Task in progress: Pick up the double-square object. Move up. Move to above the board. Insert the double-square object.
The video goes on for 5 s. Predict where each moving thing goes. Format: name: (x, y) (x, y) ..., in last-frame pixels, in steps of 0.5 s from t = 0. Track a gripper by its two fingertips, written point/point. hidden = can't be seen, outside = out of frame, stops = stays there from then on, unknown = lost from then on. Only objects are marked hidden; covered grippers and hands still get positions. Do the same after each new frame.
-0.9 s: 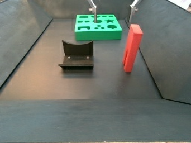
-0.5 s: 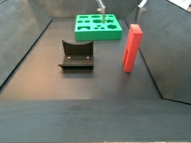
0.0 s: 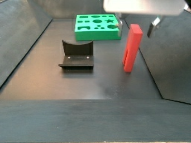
red double-square peg: (132, 48) (132, 48) (132, 47) (132, 48) (135, 36) (127, 18) (120, 6) (117, 2) (110, 1) hidden hidden
gripper: (121, 35)/(146, 36) (128, 41)/(139, 41) (127, 40)/(138, 41) (127, 40)/(138, 41) (130, 29)/(142, 29) (121, 6)/(134, 8) outside outside outside outside outside

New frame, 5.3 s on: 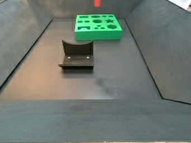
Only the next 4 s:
red double-square peg: (97, 1) (92, 1) (87, 1) (87, 1) (88, 1) (88, 1) (88, 1) (86, 2) (85, 3)

